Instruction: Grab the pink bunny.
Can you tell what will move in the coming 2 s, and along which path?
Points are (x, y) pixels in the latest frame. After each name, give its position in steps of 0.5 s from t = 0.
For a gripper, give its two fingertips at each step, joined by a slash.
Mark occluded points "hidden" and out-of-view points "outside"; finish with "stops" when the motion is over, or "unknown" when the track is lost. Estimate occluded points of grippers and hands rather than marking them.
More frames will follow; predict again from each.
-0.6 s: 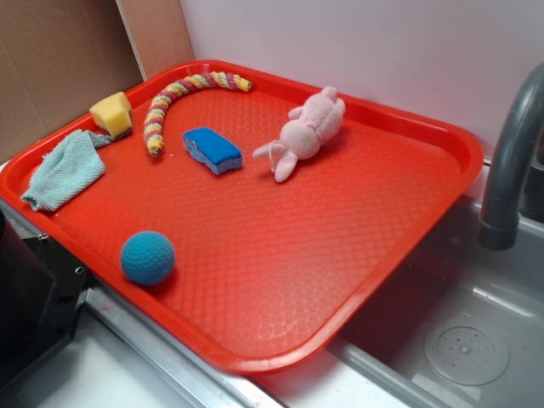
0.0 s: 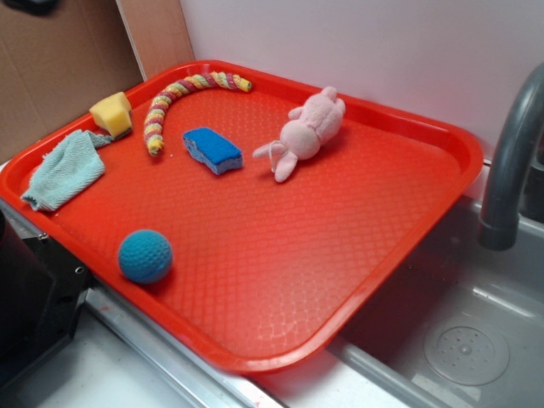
pink plush bunny: (307, 131) (307, 131) (307, 131) (284, 115) (205, 59)
robot's right gripper: (17, 12)/(66, 27) (175, 86)/(226, 104) (269, 113)/(308, 135) (288, 137)/(319, 153) (197, 67)/(222, 78)

